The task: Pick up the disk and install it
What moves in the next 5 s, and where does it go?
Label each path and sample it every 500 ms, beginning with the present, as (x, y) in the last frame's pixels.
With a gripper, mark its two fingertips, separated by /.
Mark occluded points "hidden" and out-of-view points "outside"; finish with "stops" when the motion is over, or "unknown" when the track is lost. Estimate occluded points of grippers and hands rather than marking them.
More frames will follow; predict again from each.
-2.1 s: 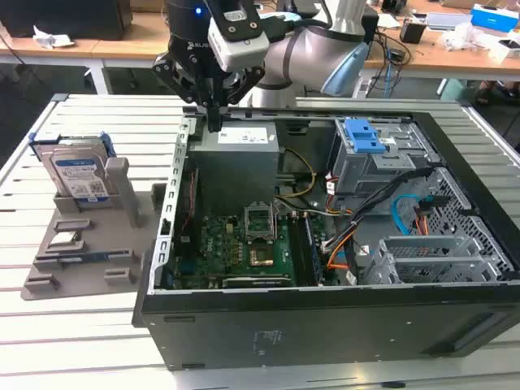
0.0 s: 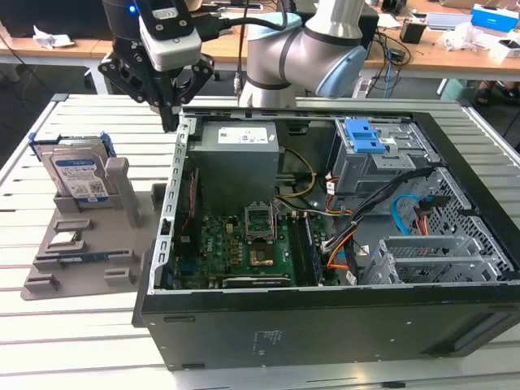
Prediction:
black robot gripper: (167, 131)/(174, 130) (161, 131)/(168, 130) (156, 131)/(163, 130) (150, 131)/(158, 130) (146, 131)/(154, 130) (141, 131)/(149, 130) (136, 131)/(143, 130) (130, 131)/(138, 130) (124, 131)/(131, 130) (116, 131)/(123, 130) (108, 131)/(115, 130)

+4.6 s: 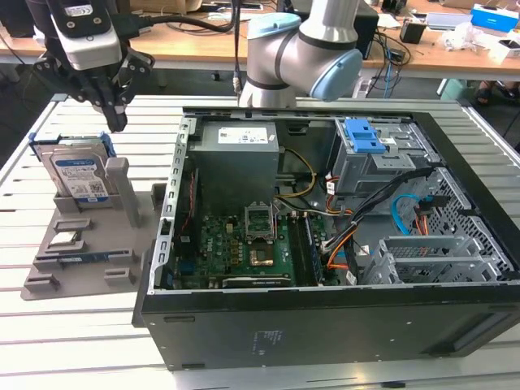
black robot gripper: (114, 131)/(121, 130) (107, 131)/(114, 130) (99, 131)/(106, 130) (89, 131)/(97, 130) (84, 131)/(91, 130) (79, 131)/(86, 130) (74, 131)/(82, 130) (69, 131)/(77, 130) (64, 131)/(71, 130) (58, 131)/(65, 130) (52, 131)/(59, 130)

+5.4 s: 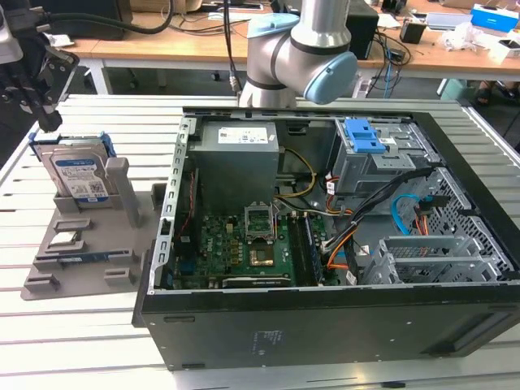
black robot gripper: (47, 131)/(54, 130) (41, 131)/(48, 130) (33, 131)/(40, 130) (24, 131)/(31, 130) (15, 131)/(23, 130) (7, 131)/(15, 130) stops

